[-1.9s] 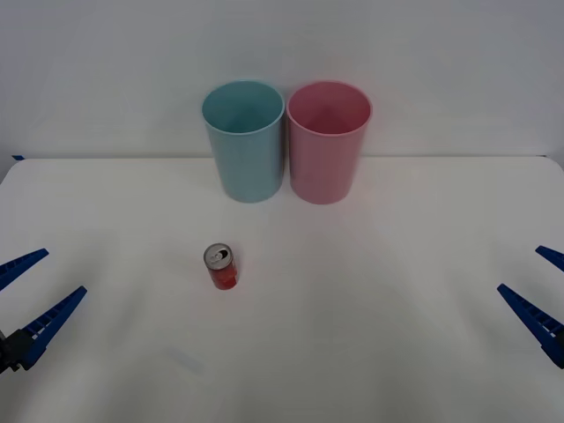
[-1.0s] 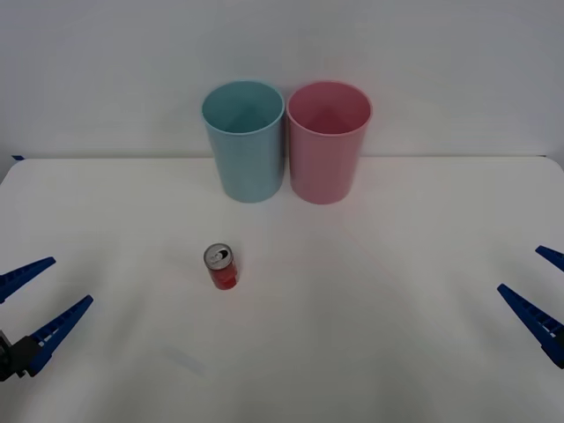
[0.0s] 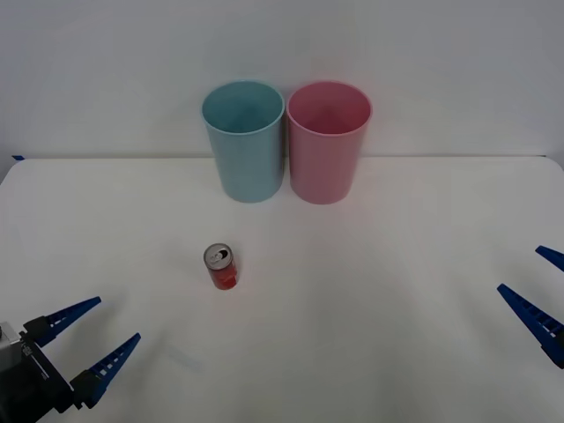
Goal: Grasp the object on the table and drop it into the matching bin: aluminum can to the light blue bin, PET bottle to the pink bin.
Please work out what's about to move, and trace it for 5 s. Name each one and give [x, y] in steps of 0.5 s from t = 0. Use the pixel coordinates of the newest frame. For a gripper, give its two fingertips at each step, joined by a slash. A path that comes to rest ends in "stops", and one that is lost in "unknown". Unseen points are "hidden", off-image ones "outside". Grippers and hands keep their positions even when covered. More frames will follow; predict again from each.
red aluminum can: [221, 266] [221, 266] [221, 266] [221, 266] [221, 266] [221, 266] [219, 265] [214, 264] [201, 261] [173, 242] [150, 200]
robot's left gripper: [135, 335]/[98, 301] [170, 331]/[130, 302] [195, 317]/[153, 292] [218, 303]/[177, 279] [236, 289]/[195, 268] [243, 273]/[203, 253] [242, 268]/[205, 250] [225, 261]/[219, 258] [215, 259]/[212, 257] [187, 238]/[184, 237] [162, 194]/[159, 193]

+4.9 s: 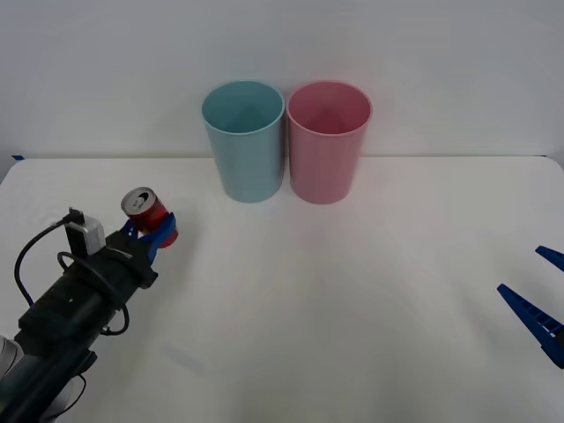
red aluminum can: [150, 217] [150, 153] [170, 117] [191, 82] [213, 54] [229, 50] hidden hidden hidden hidden hidden
robot's left gripper: [165, 209]/[161, 208] [168, 145]/[165, 144] [180, 88]/[176, 88] [202, 65]/[199, 64] [229, 51]/[226, 50] [245, 50]/[241, 49] [261, 54]/[226, 45] [247, 62]/[206, 50] [206, 80]/[165, 67] [157, 111]/[114, 96] [105, 164]/[65, 141]

